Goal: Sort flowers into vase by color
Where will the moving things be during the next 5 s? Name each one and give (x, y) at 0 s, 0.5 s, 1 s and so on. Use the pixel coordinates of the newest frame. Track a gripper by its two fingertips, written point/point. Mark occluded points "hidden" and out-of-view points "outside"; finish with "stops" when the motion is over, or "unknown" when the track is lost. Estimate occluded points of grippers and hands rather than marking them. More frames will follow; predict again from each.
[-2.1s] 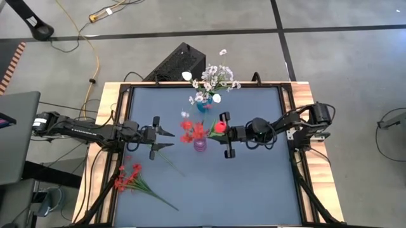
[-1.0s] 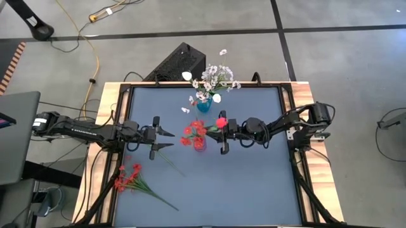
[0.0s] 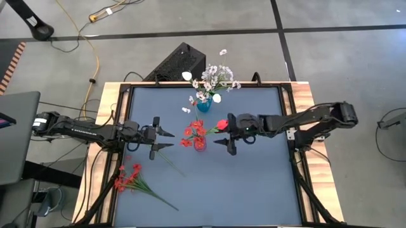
bunch of red flowers: (136, 183) (136, 183) (136, 183) (136, 183) (136, 183) (136, 183) (141, 181) (154, 178) (161, 180) (162, 181) (165, 181)
robot's left gripper: (175, 137)/(174, 145) (168, 153)/(166, 160) (165, 159)/(163, 166) (165, 174)/(162, 180) (159, 188)/(156, 195) (154, 190)/(152, 196) (161, 184)/(161, 184) (177, 173)/(177, 173) (183, 169)/(183, 169) stops
robot's right gripper: (214, 142)/(215, 133) (224, 156)/(225, 147) (226, 161)/(225, 152) (226, 164)/(226, 154) (227, 165)/(226, 155) (228, 170)/(227, 160) (227, 170)/(226, 159) (228, 171)/(224, 161) (211, 168)/(209, 161) (198, 165)/(195, 158) (198, 162)/(197, 160)

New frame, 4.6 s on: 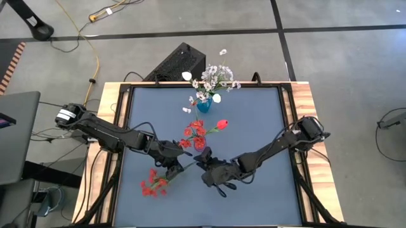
bunch of red flowers: (162, 181) (166, 181) (169, 182) (176, 185) (173, 168) (154, 170) (159, 161) (161, 156) (160, 158) (153, 156) (144, 145)
robot's left gripper: (183, 170)/(183, 170) (183, 170)/(183, 170) (181, 171)/(181, 176) (176, 160)/(174, 166) (182, 160)/(181, 166) (186, 165)/(184, 172) (186, 159)/(185, 167) (186, 156)/(186, 163) (187, 155)/(186, 162) (187, 161)/(187, 162) (184, 159)/(184, 160)
robot's right gripper: (197, 163)/(195, 158) (198, 162)/(197, 161) (206, 164)/(205, 163) (214, 166)/(214, 165) (206, 160)/(206, 159) (191, 164)/(190, 163) (190, 163)/(190, 162) (190, 163)/(190, 162) (190, 163)/(189, 161) (189, 160)/(189, 159) (189, 161)/(189, 154)

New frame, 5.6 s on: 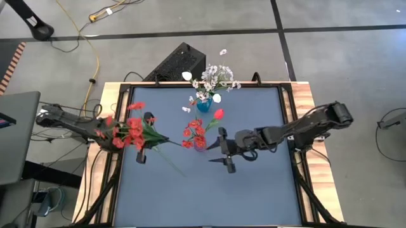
bunch of red flowers: (133, 132) (169, 152) (198, 155) (200, 151) (204, 146) (216, 145) (248, 136) (245, 131) (228, 126) (223, 127) (219, 128)
robot's left gripper: (169, 140)/(169, 141) (181, 167)/(181, 167) (202, 167)/(202, 168) (208, 161)/(207, 162) (211, 152)/(210, 153) (209, 150)/(208, 154) (193, 143)/(190, 150) (182, 131)/(181, 138) (177, 125)/(177, 131) stops
robot's right gripper: (209, 161)/(207, 150) (219, 172)/(214, 159) (212, 171)/(208, 158) (209, 165)/(205, 152) (206, 155)/(204, 148) (207, 154)/(207, 153) (226, 142)/(226, 141) (214, 136)/(214, 136) (208, 133)/(208, 132) (204, 133)/(204, 132) (203, 134)/(203, 132)

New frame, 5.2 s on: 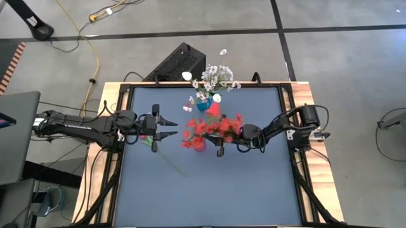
red tulip: (153, 146) (153, 146) (153, 146) hidden hidden hidden (151, 158) hidden hidden hidden (169, 146)
robot's left gripper: (178, 125)/(178, 131) (178, 126)/(178, 132) (177, 131)/(176, 137) (168, 150)/(166, 155) (166, 154)/(164, 159) (161, 157)/(161, 157) (173, 168)/(173, 168) (182, 175)/(182, 175) (185, 175)/(185, 175) (186, 173)/(186, 173) (182, 168)/(182, 168)
robot's right gripper: (202, 135)/(203, 130) (199, 142)/(200, 133) (209, 147)/(209, 137) (219, 160)/(218, 151) (220, 163)/(219, 153) (219, 163)/(219, 154) (209, 178)/(207, 169) (208, 182)/(206, 172) (199, 184)/(197, 174) (199, 178)/(198, 172) (204, 181)/(204, 174)

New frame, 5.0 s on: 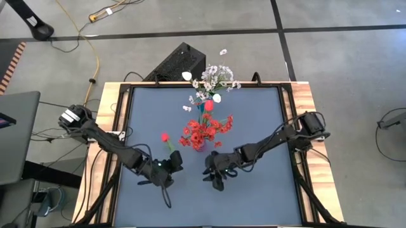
bunch of red flowers: (210, 129) (210, 129) (210, 129) (210, 129) (210, 129) (210, 129) (209, 128) (207, 126) (204, 125) stops
red tulip: (169, 146) (172, 139) (173, 137) (173, 137) (174, 136) (176, 134) (176, 134) (173, 139) (170, 144) (169, 146) (168, 147)
robot's left gripper: (182, 168)/(182, 168) (187, 156)/(187, 156) (190, 157)/(190, 157) (191, 157)/(191, 157) (191, 156)/(190, 157) (180, 158)/(180, 164) (169, 159)/(169, 165) (176, 156)/(175, 162) (185, 152)/(184, 159) (188, 151)/(187, 157) (190, 151)/(190, 156)
robot's right gripper: (204, 181)/(204, 174) (194, 169)/(196, 164) (195, 168)/(197, 163) (196, 168)/(197, 164) (197, 168)/(197, 168) (202, 153)/(202, 153) (198, 154)/(198, 154) (190, 157)/(190, 157) stops

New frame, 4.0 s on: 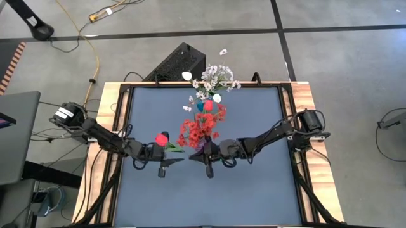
red tulip: (170, 144) (169, 146) (168, 147) (160, 142) (152, 136) (154, 115) (157, 115) (161, 115) (165, 116) (165, 119) (166, 122)
robot's left gripper: (185, 152)/(184, 159) (188, 151)/(187, 157) (190, 151)/(190, 156) (189, 153)/(189, 154) (175, 136)/(175, 136) (179, 122)/(179, 122) (186, 128)/(186, 128) (187, 127)/(187, 127) (188, 127)/(188, 127) (188, 129)/(188, 129) (188, 130)/(188, 130)
robot's right gripper: (190, 158)/(190, 158) (190, 156)/(190, 156) (190, 156)/(190, 156) (191, 156)/(191, 151) (211, 174)/(209, 165) (218, 173)/(217, 165) (220, 165)/(219, 159) (220, 165)/(219, 159) (220, 164)/(219, 157) stops

